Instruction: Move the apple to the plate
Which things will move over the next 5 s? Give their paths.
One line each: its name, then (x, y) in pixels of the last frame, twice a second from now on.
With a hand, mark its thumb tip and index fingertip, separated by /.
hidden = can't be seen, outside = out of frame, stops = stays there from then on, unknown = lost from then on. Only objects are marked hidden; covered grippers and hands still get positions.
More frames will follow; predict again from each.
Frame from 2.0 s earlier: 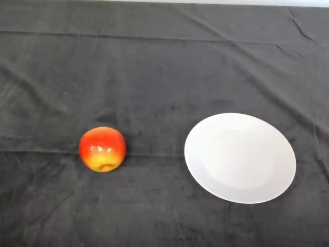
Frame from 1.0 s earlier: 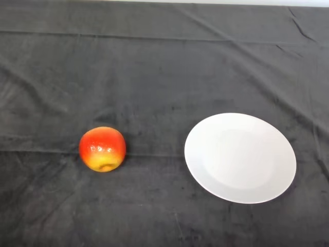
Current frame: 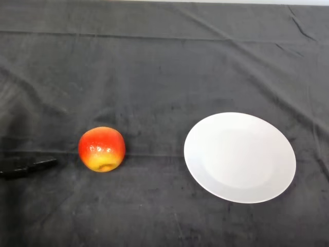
red and yellow apple: (102, 149) (102, 149) (102, 149) (102, 149) (120, 157) (136, 142) (166, 121) (204, 126) (221, 152) (227, 164) (236, 161)
left robot hand: (57, 161)/(0, 89) (84, 171)/(26, 88) (106, 183)/(63, 87) (122, 192)/(92, 90) (134, 180)/(136, 132) (148, 165)/(151, 116) (178, 147)/(184, 95) (210, 155)/(229, 103) (223, 180)/(251, 136) (226, 192)/(262, 120) (215, 201)/(253, 100)

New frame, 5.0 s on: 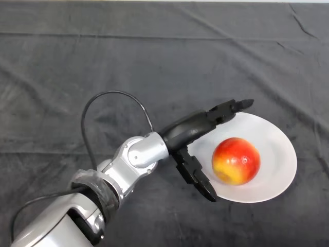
red and yellow apple: (236, 161) (216, 150) (216, 150) (221, 160) (211, 144) (223, 156) (222, 155) (212, 150) (213, 153) (218, 148) (216, 151)
left robot hand: (215, 201)/(253, 100) (192, 181)/(220, 80) (167, 160)/(183, 50) (124, 161)/(113, 51) (88, 141)/(42, 37) (34, 137)/(0, 46) outside outside outside outside outside

